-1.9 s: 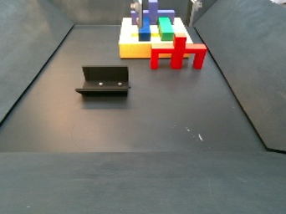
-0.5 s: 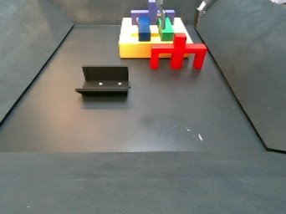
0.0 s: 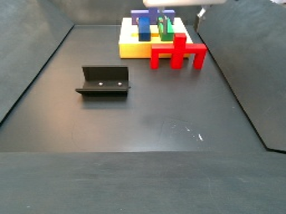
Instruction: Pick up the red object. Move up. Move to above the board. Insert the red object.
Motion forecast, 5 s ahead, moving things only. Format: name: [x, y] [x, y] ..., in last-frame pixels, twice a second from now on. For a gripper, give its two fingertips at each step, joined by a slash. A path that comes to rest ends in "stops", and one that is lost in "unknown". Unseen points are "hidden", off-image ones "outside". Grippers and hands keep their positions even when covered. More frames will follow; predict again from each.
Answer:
red three-legged block: [179, 51] [179, 51] [179, 51] [179, 51] [179, 51] [179, 51] [179, 49] [180, 47] [181, 45] [182, 40] [186, 22]
gripper: [165, 33]/[194, 31] [165, 39]/[194, 37] [167, 43]/[195, 41] [167, 44]/[195, 42] [167, 44]/[195, 42] [167, 44]/[195, 42] [172, 43]/[190, 42] [173, 39]/[186, 39] [175, 37]/[188, 36] [175, 35]/[188, 34] [177, 17]/[191, 17]

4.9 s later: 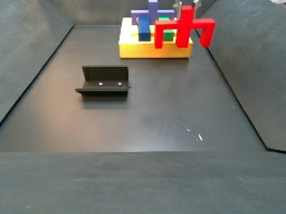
red three-legged block: [185, 27] [190, 1] hidden hidden hidden hidden [154, 7] [154, 8] [156, 10] [156, 15] [156, 17]
gripper: [177, 20]/[190, 19] outside outside outside outside outside outside outside [149, 0]/[161, 0] [149, 7]/[161, 6] [149, 7]/[160, 7]

